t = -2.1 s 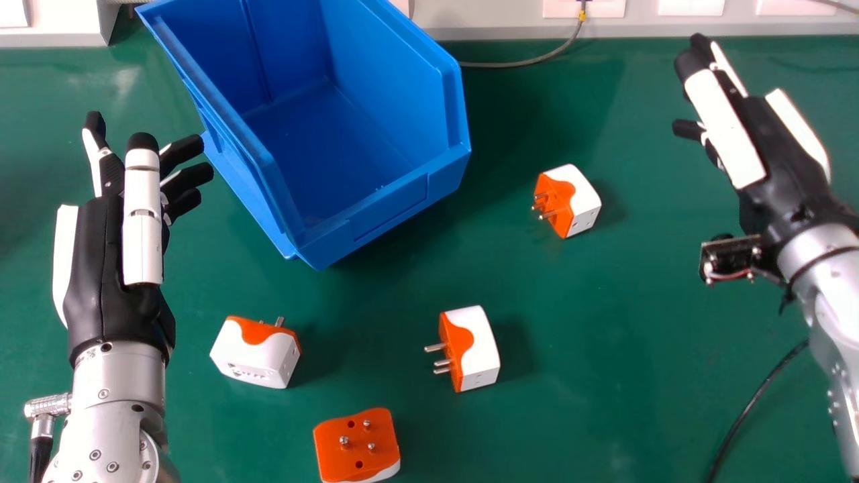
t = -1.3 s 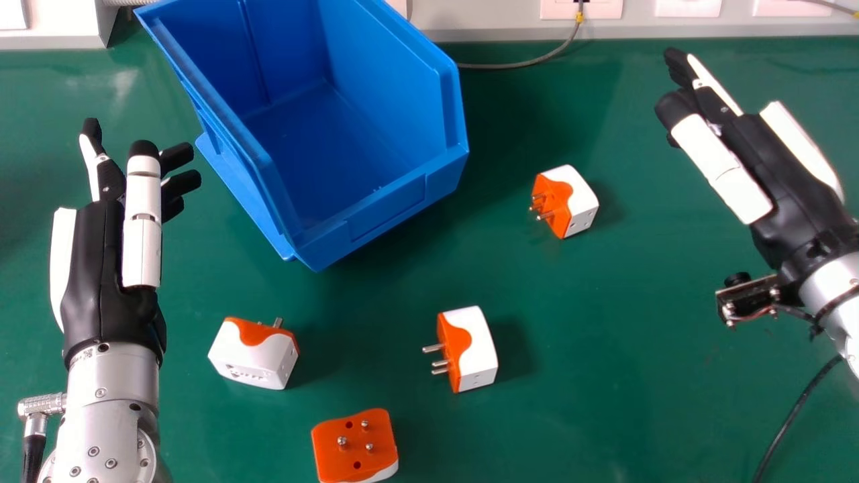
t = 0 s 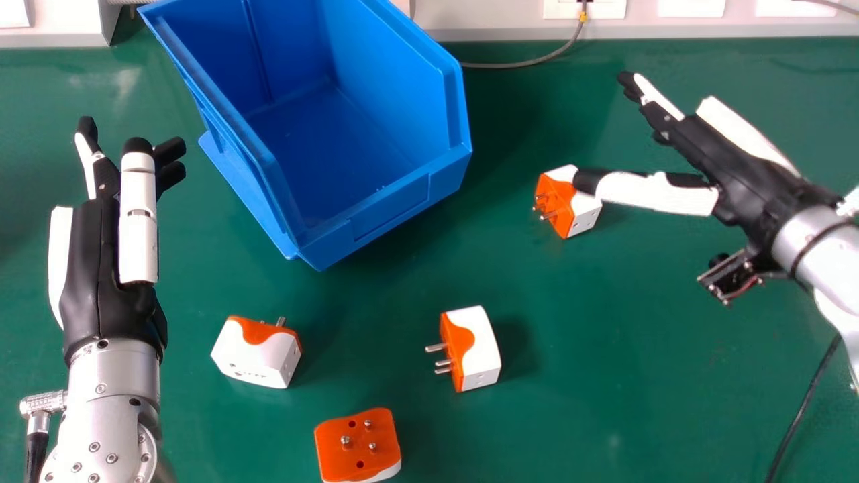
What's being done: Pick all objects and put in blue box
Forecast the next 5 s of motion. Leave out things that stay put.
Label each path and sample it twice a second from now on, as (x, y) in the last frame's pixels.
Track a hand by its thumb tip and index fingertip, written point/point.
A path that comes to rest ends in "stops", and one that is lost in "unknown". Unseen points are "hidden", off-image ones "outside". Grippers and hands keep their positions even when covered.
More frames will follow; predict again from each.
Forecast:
right robot hand: (578, 178)/(624, 79) (564, 231)/(587, 93) (577, 260)/(562, 119) (598, 260)/(552, 130) (606, 263)/(547, 140) (606, 269)/(545, 151) (605, 274)/(544, 161) (604, 269)/(543, 158) (598, 255)/(537, 152) (588, 245)/(537, 157) (579, 241)/(543, 169)

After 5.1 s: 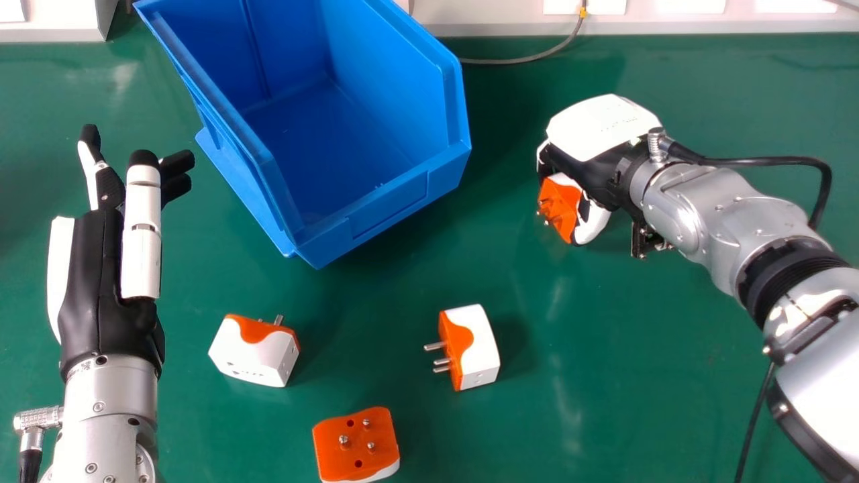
white and orange plug adapter: (570, 205) (572, 203) (573, 200) (580, 180) (514, 205) (441, 172) (374, 113) (326, 71) (314, 89) (329, 107) (332, 152)
left robot hand: (144, 154)/(90, 129) (142, 151)/(88, 125) (141, 148)/(86, 121) (145, 148)/(90, 121) (145, 148)/(89, 121) (135, 160)/(80, 132) (132, 181)/(80, 148) (143, 200)/(94, 157) (152, 203)/(104, 154) (163, 205)/(115, 157) (169, 204)/(121, 158)
right robot hand: (577, 240)/(544, 172) (579, 239)/(542, 165) (581, 239)/(541, 158) (589, 221)/(549, 144) (533, 256)/(483, 173) (464, 227)/(411, 138) (398, 171)/(344, 77) (349, 128)/(294, 35) (336, 140)/(281, 52) (347, 155)/(297, 71) (344, 159)/(288, 57)

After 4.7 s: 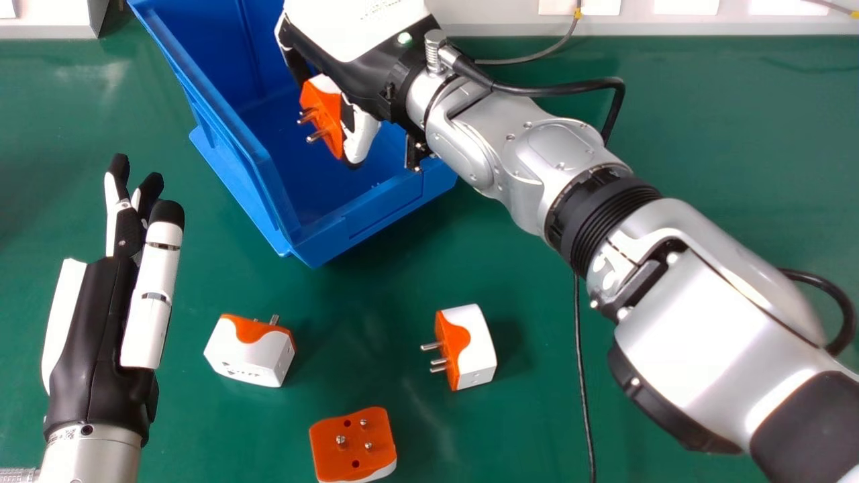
white and orange plug adapter: (334, 114) (330, 177) (250, 125) (251, 127) (253, 129) stops
left robot hand: (168, 205)/(119, 158) (170, 204)/(122, 158) (170, 204)/(122, 157) (172, 201)/(124, 154) (174, 197)/(126, 150) (176, 194)/(127, 148) (175, 192)/(126, 148) (169, 194)/(121, 150) (146, 219)/(94, 170) (129, 260)/(71, 208) (120, 290)/(60, 237)
right robot hand: (352, 161)/(303, 79) (338, 157)/(278, 42) (329, 142)/(272, 0) (379, 198)/(324, 38) (429, 254)/(375, 76) (464, 320)/(412, 146) (468, 346)/(420, 191) (466, 348)/(418, 197) (450, 372)/(401, 214) (457, 398)/(401, 245) (469, 411)/(408, 264)

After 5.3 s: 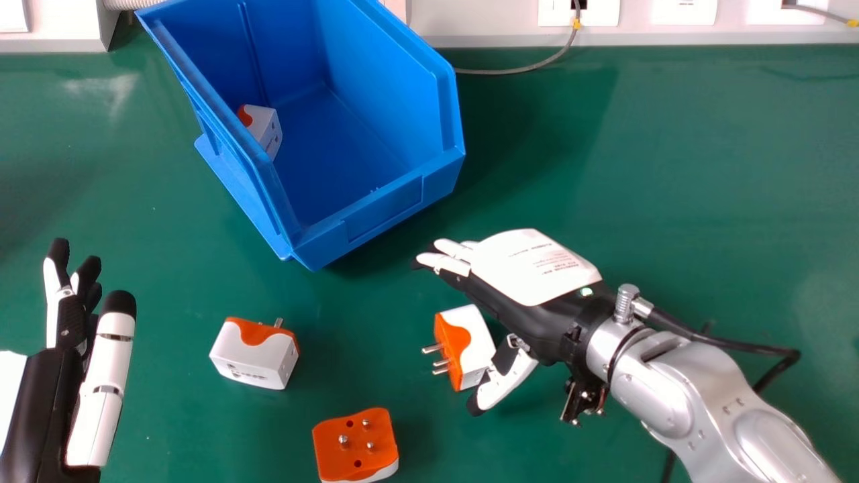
white and orange plug adapter: (464, 347) (459, 344) (453, 341) (452, 341) (453, 330) (465, 332) (479, 338) (458, 296) (389, 206) (359, 160) (341, 127)
left robot hand: (119, 295)/(60, 243) (109, 301)/(46, 247) (99, 307)/(31, 251) (97, 302)/(28, 247) (97, 298)/(28, 243) (104, 298)/(37, 243) (113, 301)/(47, 246) (126, 317)/(63, 261) (137, 320)/(76, 263) (146, 329)/(81, 271) (154, 339)/(85, 282)
right robot hand: (474, 408)/(415, 264) (472, 405)/(415, 280) (470, 402)/(415, 295) (468, 401)/(417, 305) (465, 385)/(429, 293) (473, 388)/(441, 293) (485, 396)/(454, 297) (457, 358)/(430, 251) (385, 269)/(361, 158) (360, 220)/(332, 113) (348, 184)/(317, 83)

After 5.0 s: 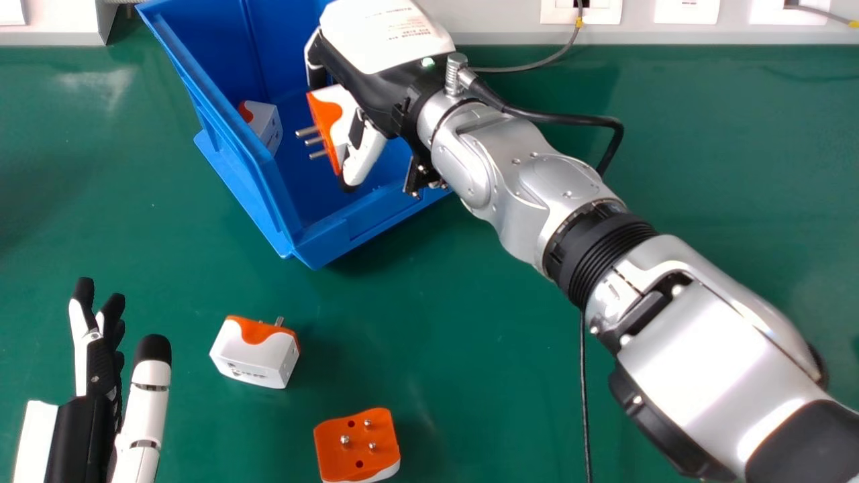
white and orange plug adapter: (252, 130) (252, 130) (252, 130) (251, 130) (249, 133) (248, 137) (248, 137) (245, 140) (242, 142) stops
white and orange plug adapter: (341, 127) (350, 126) (322, 144) (308, 125) (302, 116) (301, 119) (301, 119) (297, 123) (294, 126) stops
left robot hand: (154, 339)/(85, 282) (160, 341)/(85, 279) (169, 339)/(93, 277) (170, 330)/(94, 268) (170, 320)/(95, 259) (172, 311)/(98, 251) (172, 301)/(103, 241) (168, 302)/(99, 244) (164, 304)/(94, 247) (159, 306)/(87, 250) (152, 307)/(79, 252)
right robot hand: (348, 184)/(317, 83) (361, 181)/(327, 83) (334, 178)/(321, 56) (314, 155)/(318, 17) (333, 209)/(350, 51) (377, 319)/(407, 137) (381, 460)/(395, 293) (384, 470)/(364, 332) (387, 479)/(334, 371) (382, 482)/(322, 392) (372, 482)/(320, 402)

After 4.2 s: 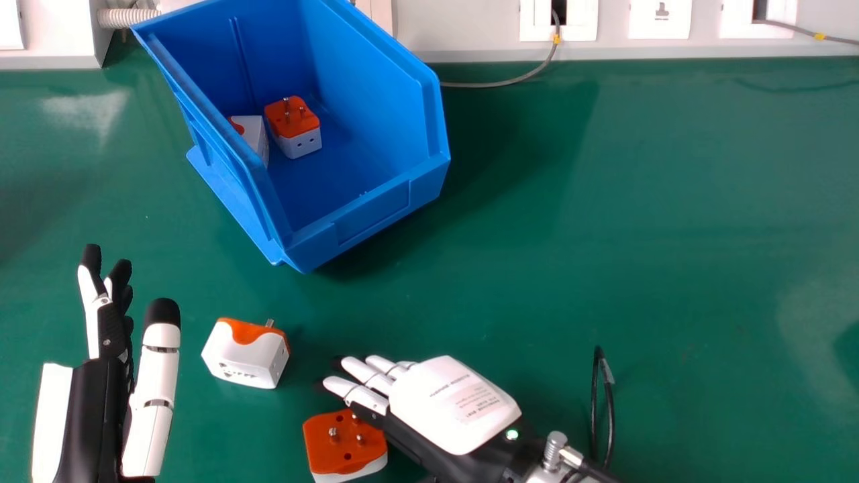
white and orange plug adapter: (345, 447) (345, 448) (345, 449) (353, 451) (366, 456) (399, 395) (369, 270) (340, 145) (282, 98) (303, 99) (310, 99)
left robot hand: (162, 305)/(93, 248) (156, 306)/(84, 251) (150, 308)/(75, 253) (142, 310)/(66, 256) (142, 306)/(64, 251) (146, 307)/(68, 251) (150, 311)/(71, 256) (153, 315)/(74, 260) (149, 323)/(68, 268) stops
right robot hand: (388, 482)/(322, 386) (378, 482)/(321, 396) (368, 482)/(320, 406) (370, 482)/(326, 417) (389, 482)/(340, 421) (413, 435)/(375, 358) (375, 316)/(346, 229) (337, 196)/(317, 101) (293, 146)/(266, 62) (315, 142)/(291, 62) (321, 143)/(299, 61)

